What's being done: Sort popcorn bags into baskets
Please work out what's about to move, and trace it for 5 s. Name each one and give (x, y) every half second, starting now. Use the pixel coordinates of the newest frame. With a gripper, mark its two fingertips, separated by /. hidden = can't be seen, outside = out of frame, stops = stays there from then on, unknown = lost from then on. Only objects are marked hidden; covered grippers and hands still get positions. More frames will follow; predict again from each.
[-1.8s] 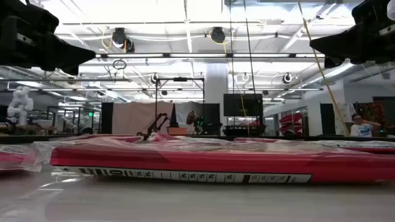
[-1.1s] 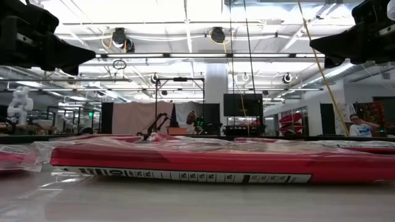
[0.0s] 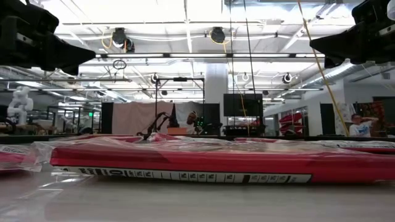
robot's left gripper: (95, 57)/(94, 57) (95, 57)/(94, 57) (95, 57)/(94, 57) (95, 57)/(94, 57) (95, 57)/(94, 57) (95, 57)/(94, 57) (96, 51)/(95, 51) (96, 43)/(96, 43) outside outside outside
robot's right gripper: (311, 44)/(311, 44) (311, 44)/(311, 44) (311, 44)/(311, 44) (311, 44)/(311, 44) (311, 44)/(311, 44) (311, 44)/(311, 44) (311, 44)/(311, 44) (311, 43)/(311, 43) (310, 43)/(310, 43) (311, 44)/(311, 44) (308, 56)/(308, 56)

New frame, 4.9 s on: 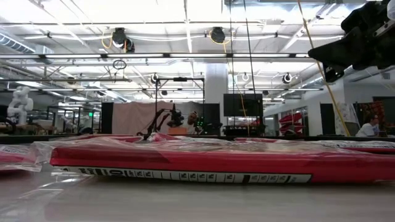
robot's left gripper: outside (99, 0)/(98, 0) (105, 49)/(105, 49) (106, 56)/(106, 56) (104, 73)/(104, 71) (99, 96)/(98, 96) (93, 118)/(96, 125) (79, 132)/(79, 142) (72, 126)/(69, 138) (80, 134)/(76, 145) (99, 139)/(99, 139)
robot's right gripper: (309, 54)/(309, 54) (306, 56)/(306, 56) (297, 46)/(297, 46) (274, 14)/(274, 14) (246, 34)/(246, 34) (235, 55)/(235, 55) (233, 57)/(233, 57) stops

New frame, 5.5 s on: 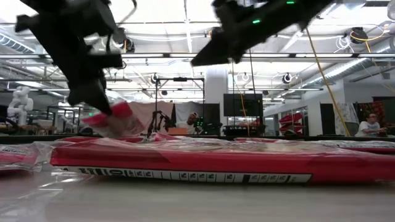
red popcorn bag in clear wrap: (116, 122) (130, 110) (144, 97) (156, 83) (188, 58) (249, 14) hidden hidden hidden hidden hidden
clear plastic bin: hidden hidden hidden hidden hidden hidden hidden hidden hidden (384, 59) (381, 74)
robot's left gripper: (111, 112)/(111, 112) (115, 86)/(114, 86) (124, 77)/(124, 77) (130, 60)/(130, 60) (130, 55)/(127, 50) (129, 54)/(126, 48) (126, 54)/(123, 48) (126, 53)/(124, 47) (128, 51)/(125, 45) (131, 49)/(128, 42) (131, 49)/(128, 43)
robot's right gripper: (189, 66)/(189, 66) (155, 75)/(158, 75) (152, 103)/(158, 100) (163, 92)/(164, 92) (200, 50)/(200, 51) outside outside outside outside outside outside

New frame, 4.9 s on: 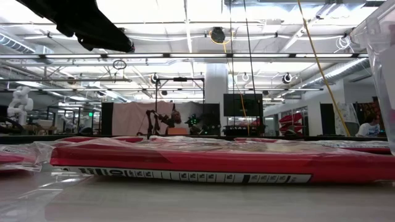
clear plastic bin: (381, 74) (381, 74) (381, 74) (382, 74) (382, 74) (382, 74) (393, 55) (394, 52) (391, 62) (388, 71) (383, 76)
robot's left gripper: (131, 49)/(128, 43) (131, 49)/(128, 43) (130, 49)/(126, 42) (130, 49)/(126, 42) (133, 47)/(129, 39) (140, 67)/(136, 61) (143, 62)/(139, 54) (143, 61)/(138, 55) (154, 31)/(148, 19) (153, 49)/(146, 40) (155, 47)/(148, 37)
robot's right gripper: outside outside outside outside outside (311, 32)/(308, 47) outside outside outside outside outside/(325, 16)

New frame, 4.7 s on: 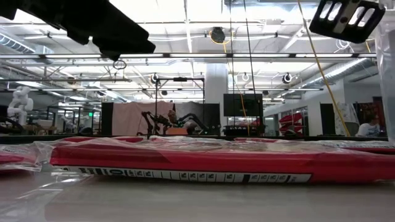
clear plastic bin: (387, 75) (380, 76) (373, 77) (370, 77) (370, 77) (371, 77) (373, 77) (375, 77) (375, 77) (381, 75) (383, 74)
robot's right gripper: outside outside outside outside (233, 35)/(235, 39) (261, 66)/(261, 65) (271, 75)/(271, 75) (280, 79)/(280, 79) (284, 77)/(284, 77) (299, 84)/(299, 84) (272, 74)/(272, 74)

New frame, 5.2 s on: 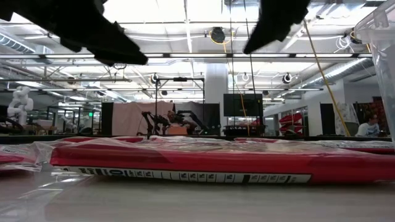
red popcorn bag in clear wrap: (222, 160) (222, 160) (227, 160) (237, 160) (233, 158) (230, 158) (239, 159) (248, 160) (254, 161) (254, 161) (257, 162)
robot's left gripper: (145, 60)/(137, 52) (129, 93)/(95, 84) (137, 148)/(105, 147) (152, 148)/(139, 151) (151, 118)/(150, 118) (143, 125)/(123, 129) (152, 130)/(123, 136) (158, 152)/(147, 156) (168, 119)/(168, 119) (157, 133)/(153, 123) (167, 152)/(167, 135)
robot's right gripper: (243, 51)/(243, 51) (210, 39)/(210, 39) (188, 28)/(188, 28) (189, 29)/(189, 29) (193, 38)/(193, 38) (192, 40)/(192, 40) (192, 38)/(192, 38) (193, 37)/(193, 37) (198, 46)/(198, 46) (193, 57)/(193, 57) (189, 58)/(189, 58)

